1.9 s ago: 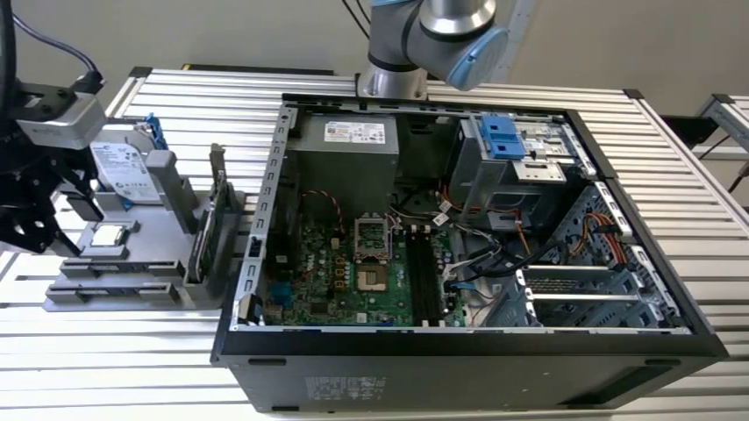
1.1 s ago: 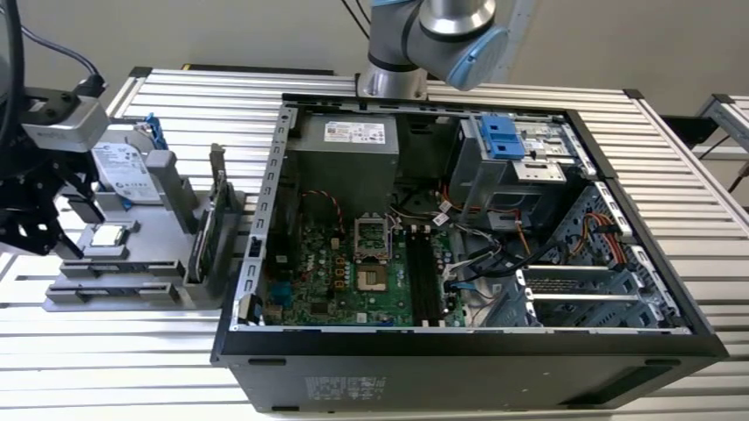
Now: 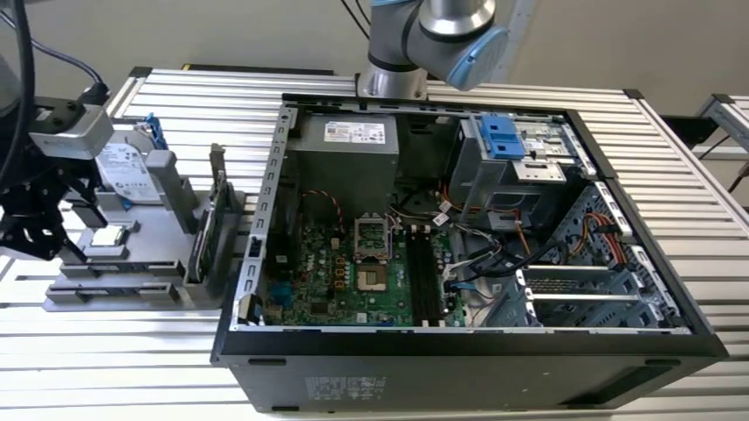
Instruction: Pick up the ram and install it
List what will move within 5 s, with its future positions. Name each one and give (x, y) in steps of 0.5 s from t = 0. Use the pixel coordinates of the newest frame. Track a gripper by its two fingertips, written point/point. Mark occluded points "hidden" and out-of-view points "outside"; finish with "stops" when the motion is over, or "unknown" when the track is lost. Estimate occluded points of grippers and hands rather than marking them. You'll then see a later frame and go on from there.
gripper: (62, 273)/(100, 209) (64, 276)/(101, 212) (66, 278)/(102, 214) (68, 281)/(103, 216) (69, 282)/(104, 218) (69, 285)/(104, 220) (69, 288)/(104, 223) (70, 290)/(104, 226) (70, 294)/(104, 229) (70, 297)/(104, 232) (71, 300)/(104, 234)

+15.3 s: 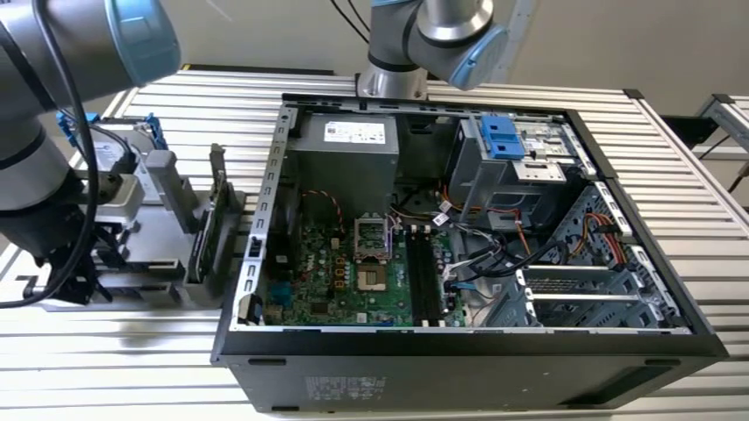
gripper: (92, 314)/(119, 251) (93, 315)/(120, 252) (93, 318)/(120, 255) (94, 320)/(121, 257) (94, 322)/(121, 258) (94, 322)/(121, 259) (94, 323)/(121, 259) (113, 294)/(113, 294) stops

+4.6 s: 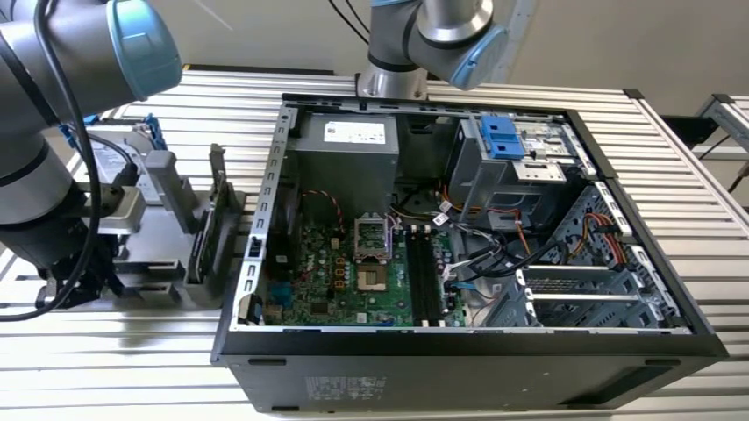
green RAM stick: (111, 291) (111, 291) (111, 291) (111, 291) (109, 290) (108, 288) (105, 286) (103, 284) stops

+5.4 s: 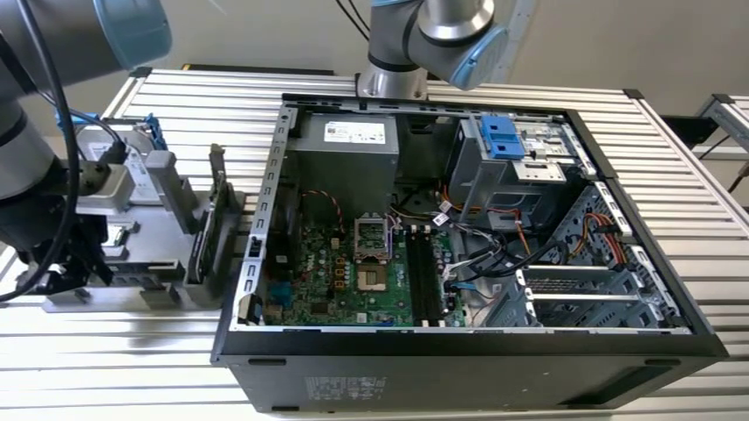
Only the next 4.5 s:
green RAM stick: (98, 280) (98, 279) (96, 277) (95, 276) (94, 274) (92, 272) (91, 270) (90, 269) stops
gripper: (102, 283)/(102, 283) (101, 282)/(101, 282) (101, 281)/(101, 281) (99, 279)/(99, 279) (97, 278)/(97, 278) (96, 276)/(96, 276) (94, 274)/(94, 274) (92, 272)/(92, 272) stops

